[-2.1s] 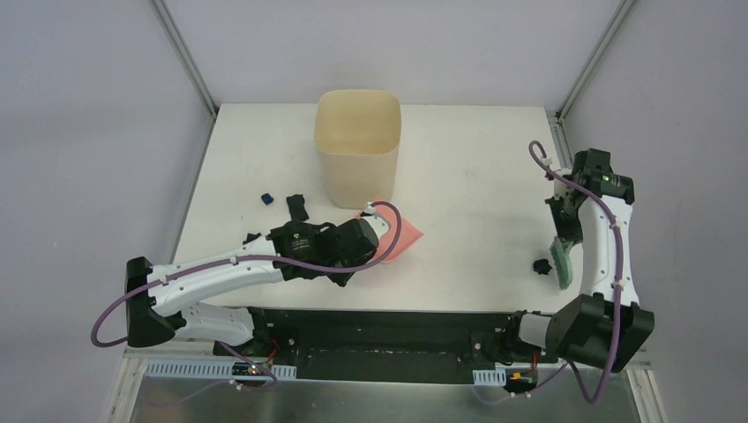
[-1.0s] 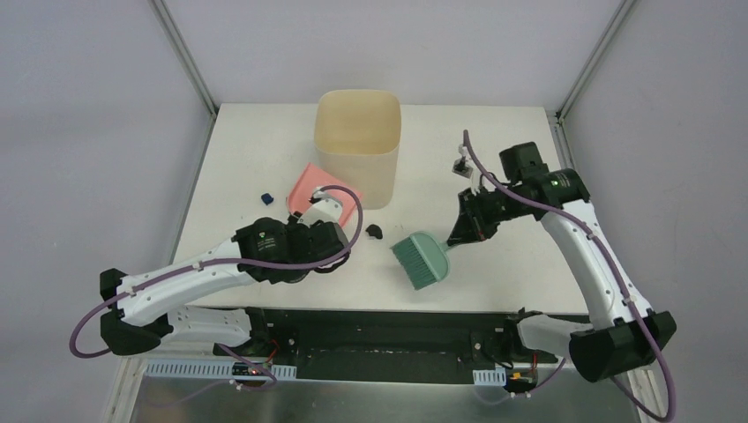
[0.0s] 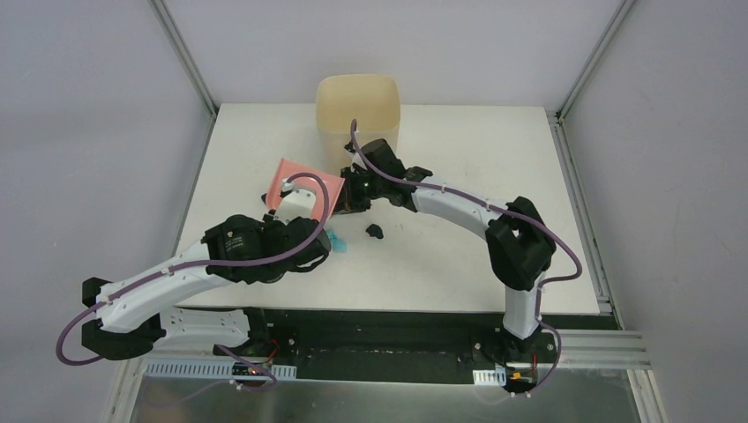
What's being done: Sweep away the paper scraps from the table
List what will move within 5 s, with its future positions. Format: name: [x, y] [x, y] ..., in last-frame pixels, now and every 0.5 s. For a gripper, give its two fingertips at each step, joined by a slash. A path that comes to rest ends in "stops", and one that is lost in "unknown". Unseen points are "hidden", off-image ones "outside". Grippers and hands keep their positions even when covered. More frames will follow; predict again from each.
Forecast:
pink dustpan: [304, 195] [304, 196] [309, 196] [313, 195] [311, 197] [309, 198] [324, 219] [350, 253] [368, 277] [377, 280] [388, 278]
green hand brush: [326, 222] [324, 250] [353, 231] [359, 207] [356, 210] [354, 213] [385, 208] [427, 201] [460, 193] [453, 197] [418, 222]
small black paper scrap: [374, 231] [374, 231] [407, 230] [438, 229] [438, 229] [438, 229] [438, 229] [438, 229] [438, 229] [433, 232] [414, 255]
oblong black paper scrap: hidden hidden hidden hidden hidden hidden [364, 208] [395, 213] [415, 216] [411, 218] [404, 221]
light blue paper scrap: [335, 242] [338, 244] [382, 233] [418, 223] [418, 223] [418, 223] [422, 223] [427, 222] [431, 221] [426, 224] [416, 229]
long dark blue paper scrap: hidden hidden hidden [375, 233] [375, 233] [375, 233] [382, 237] [393, 245] [401, 250] [401, 250] hidden
robot's left gripper: [279, 244]/[288, 248] [279, 246]/[288, 249] [285, 247]/[294, 250] [286, 245]/[295, 249] [284, 244]/[294, 248] [282, 248]/[291, 251] [293, 250]/[301, 255] [321, 267]/[327, 274] [329, 296]/[334, 303] [335, 301]/[341, 307] [348, 296]/[353, 303]
robot's right gripper: [328, 212]/[329, 212] [338, 233]/[339, 233] [420, 200]/[421, 201] [371, 198]/[372, 198] [319, 198]/[320, 198] [344, 208]/[345, 208] [417, 209]/[418, 209] [455, 204]/[457, 204] [479, 181]/[480, 180] [454, 190]/[455, 189] [408, 221]/[409, 220]

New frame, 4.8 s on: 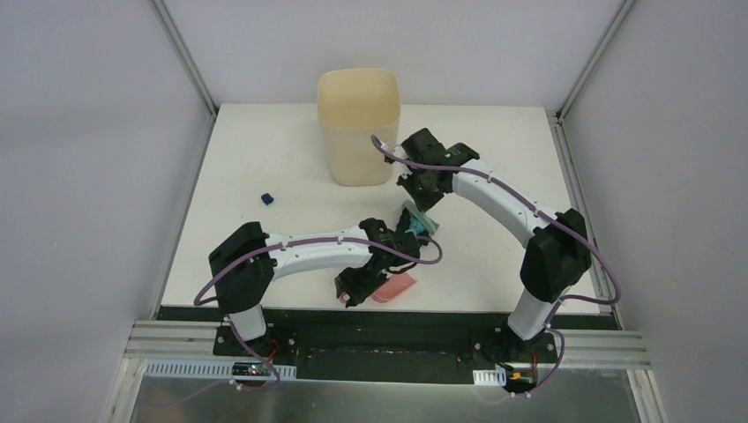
pink dustpan: [385, 278] [393, 277] [386, 272] [374, 277] [369, 279] [376, 276] [369, 270] [369, 255] [374, 244] [385, 191] [373, 127]
green hand brush: [421, 215] [415, 233] [415, 224] [419, 218] [414, 222] [403, 241] [407, 237] [425, 220] [439, 217] [418, 252] [412, 256]
small black paper scrap: [423, 238] [401, 281] [396, 279] hidden hidden hidden hidden hidden hidden hidden hidden
light blue paper scrap: [416, 229] hidden hidden hidden hidden [392, 278] hidden [394, 243] [396, 239] [408, 195] [395, 132]
robot's left gripper: [342, 299]/[348, 305] [350, 293]/[355, 299] [342, 290]/[347, 297] [325, 300]/[331, 307] [324, 304]/[330, 310] [332, 301]/[338, 307] [328, 295]/[333, 300] [329, 289]/[335, 294] [333, 280]/[340, 286] [343, 237]/[350, 243] [335, 177]/[342, 182]
robot's right gripper: [422, 208]/[422, 207] [412, 231]/[413, 230] [431, 209]/[432, 208] [436, 190]/[437, 189] [423, 209]/[424, 208] [406, 232]/[406, 231] [417, 221]/[418, 220] [433, 207]/[434, 206] [458, 205]/[459, 205] [444, 237]/[444, 237] [440, 240]/[440, 240]

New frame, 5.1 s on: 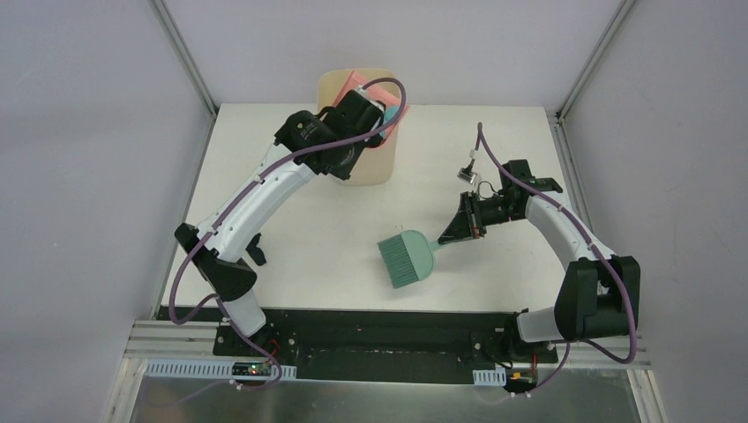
pink dustpan: [369, 109] [352, 87] [340, 72] [353, 88] [359, 82] [361, 78] [359, 71] [334, 91] [318, 163] [362, 229] [381, 248]
green hand brush: [411, 256] [412, 256] [413, 256] [414, 256] [414, 256] [415, 256] [416, 255] [417, 254] [419, 251] [449, 232] [472, 219]
light blue paper scrap: [390, 113] [378, 96] [368, 82] hidden hidden hidden hidden hidden hidden hidden hidden
robot's left gripper: [332, 161]/[340, 166] [315, 130]/[323, 136] [296, 114]/[302, 120] [306, 101]/[307, 108] [309, 84]/[310, 92] [309, 82]/[310, 90] [306, 87]/[309, 95] [293, 125]/[301, 131] [302, 225]/[309, 229] [328, 275]/[334, 279] [345, 284]/[353, 290]
robot's right gripper: [440, 240]/[440, 240] [440, 240]/[441, 240] [441, 240]/[441, 240] [441, 240]/[442, 240] [442, 240]/[442, 240] [442, 240]/[442, 240] [442, 239]/[443, 239] [444, 239]/[444, 239] [446, 236]/[447, 236] [483, 219]/[484, 219] [494, 214]/[495, 214]

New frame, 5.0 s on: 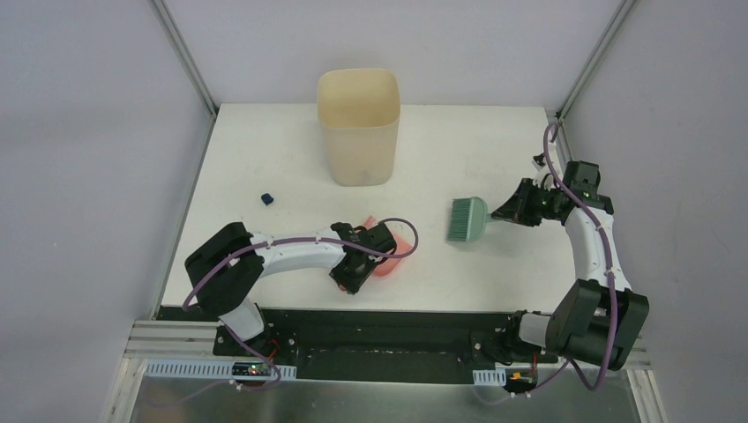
beige waste bin: [359, 126] [359, 126] [359, 126] [359, 126] [359, 126] [359, 126] [359, 126] [359, 126] [357, 120] [351, 111] [349, 109]
pink dustpan: [381, 248] [378, 251] [372, 237] [299, 209] [247, 192] [238, 190] [241, 190] [244, 186] [248, 186] [253, 187] [260, 190]
green hand brush: [472, 219] [470, 221] [468, 220] [385, 235] [293, 236] [255, 233] [274, 239] [343, 225] [302, 194] [279, 200] [287, 205]
twisted black paper scrap: hidden [254, 248] [254, 248] hidden hidden hidden [291, 252] [361, 254] [376, 253] stops
robot's left gripper: [345, 284]/[351, 290] [348, 282]/[355, 288] [343, 271]/[349, 276] [279, 255]/[288, 257] [258, 247]/[267, 245] stops
robot's right gripper: [494, 214]/[495, 214] [492, 215]/[493, 216] [488, 215]/[489, 215] [403, 219]/[404, 219] [305, 229]/[306, 229] [266, 215]/[267, 215] [291, 228]/[292, 228] [378, 213]/[379, 213] [312, 185]/[313, 185] [287, 193]/[288, 193] [311, 204]/[312, 204]

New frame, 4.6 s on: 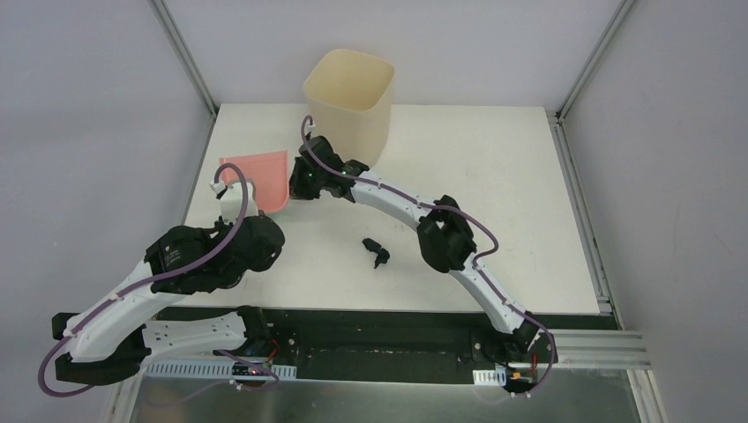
pink dustpan: [254, 187] [262, 191] [270, 196] [279, 199] [283, 202] [278, 204] [302, 203] [316, 210] [331, 226] [358, 250] [376, 266]
green hand brush: [276, 202] [290, 206] [305, 209] [298, 202] [302, 209] [363, 211] [412, 216] [400, 228] [398, 264] [422, 237] [446, 210]
twisted black paper scrap: [376, 252] [376, 252] [376, 252] [376, 252] [376, 252] [376, 252] [390, 262] [390, 262] hidden hidden [433, 238]
robot's left gripper: [258, 243]/[268, 242] [257, 245]/[267, 245] [260, 250]/[270, 251] [270, 252]/[280, 253] [272, 254]/[282, 255] [266, 257]/[276, 258] [284, 254]/[293, 257] [288, 258]/[296, 261] [303, 269]/[311, 273] [323, 283]/[330, 288] [335, 297]/[341, 303]
robot's right gripper: [285, 195]/[286, 195] [328, 206]/[329, 206] [354, 208]/[355, 208] [300, 188]/[301, 188] [313, 202]/[314, 203] [386, 203]/[387, 203] [434, 201]/[435, 202] [419, 221]/[420, 221] [413, 242]/[414, 242] [441, 221]/[442, 221] [471, 185]/[472, 185]

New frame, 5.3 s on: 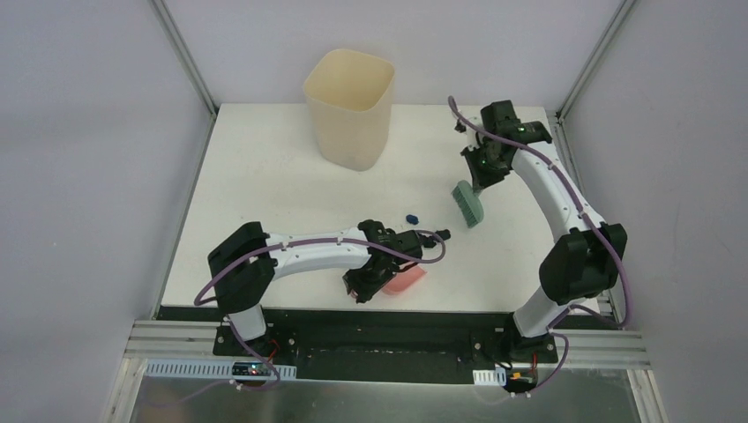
pink dustpan: [394, 271] [404, 271] [397, 271] [388, 272] [391, 274] [394, 274] [395, 269] [390, 229] [393, 137] [360, 84] [351, 51]
green hand brush: [469, 201] [436, 237] [439, 212] [435, 190] [422, 222] [416, 245] [433, 225] [432, 226] [416, 247] [414, 251] [415, 243]
small dark blue paper scrap: [411, 219] [407, 222] [407, 222] [407, 222] hidden hidden [399, 276] hidden hidden hidden hidden
twisted black paper scrap: [434, 238] hidden [403, 266] [398, 267] [397, 276] [394, 286] [394, 283] [388, 250] [393, 162] [373, 115] hidden
robot's left gripper: [353, 295]/[359, 301] [361, 295]/[366, 301] [354, 295]/[359, 301] [345, 298]/[350, 304] [347, 303]/[353, 309] [351, 302]/[356, 308] [353, 297]/[358, 303] [343, 263]/[349, 269] [350, 186]/[358, 192] [332, 142]/[340, 146] [311, 103]/[319, 107]
robot's right gripper: [476, 189]/[477, 188] [442, 221]/[443, 220] [452, 197]/[453, 196] [437, 177]/[438, 176] [417, 198]/[418, 198] [421, 230]/[422, 229] [452, 205]/[453, 204] [450, 223]/[451, 223] [442, 234]/[443, 235] [443, 236]/[444, 236] [445, 229]/[445, 229]

